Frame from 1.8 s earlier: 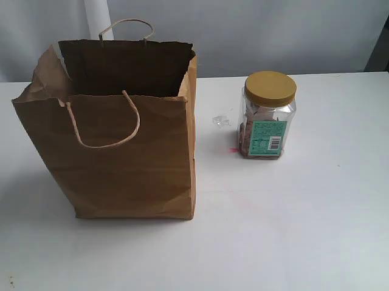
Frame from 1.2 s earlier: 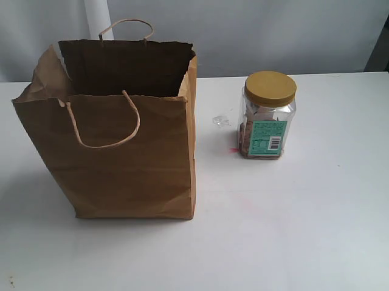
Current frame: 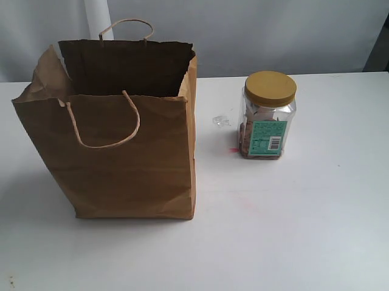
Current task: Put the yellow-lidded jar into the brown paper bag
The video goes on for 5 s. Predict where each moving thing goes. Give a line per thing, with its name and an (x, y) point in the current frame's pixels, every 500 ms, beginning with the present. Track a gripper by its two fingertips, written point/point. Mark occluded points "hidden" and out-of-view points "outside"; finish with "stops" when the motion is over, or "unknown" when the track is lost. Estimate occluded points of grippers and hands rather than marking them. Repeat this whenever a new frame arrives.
clear jar with yellow lid: (267, 115) (267, 115) (267, 115) (267, 115) (267, 115) (267, 115) (267, 115) (267, 115) (267, 115) (272, 108) (282, 88)
robot's right gripper: outside outside (298, 51)/(298, 51) (257, 45)/(257, 45) (245, 49)/(298, 34) (243, 43)/(302, 39) (240, 77)/(295, 73) (244, 88)/(298, 82) (242, 99)/(294, 93) (247, 98)/(297, 93) (255, 70)/(309, 61)

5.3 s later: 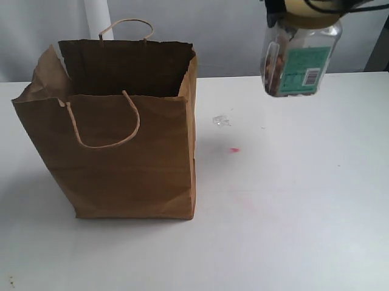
clear jar with yellow lid: (300, 46) (251, 10) (197, 15) (141, 31) (97, 44) hidden hidden hidden hidden hidden hidden
robot's right gripper: (272, 19)/(335, 9) outside outside outside (43, 25)/outside (63, 97)/(106, 62) (94, 131)/(130, 100) (102, 147)/(136, 115) (101, 146)/(137, 116) (103, 147)/(139, 117) (104, 155)/(141, 123)

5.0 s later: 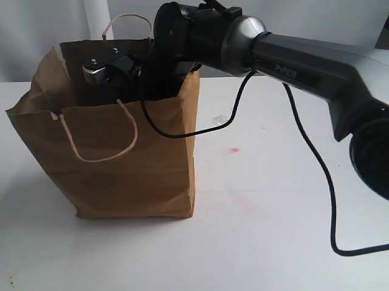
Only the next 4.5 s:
robot's right gripper: (104, 155)/(141, 123) (102, 148)/(140, 116) (77, 84)/(125, 52) (102, 43)/(102, 43) (158, 51)/(158, 51) (248, 142)/(248, 142) (368, 36)/(368, 36) outside outside outside

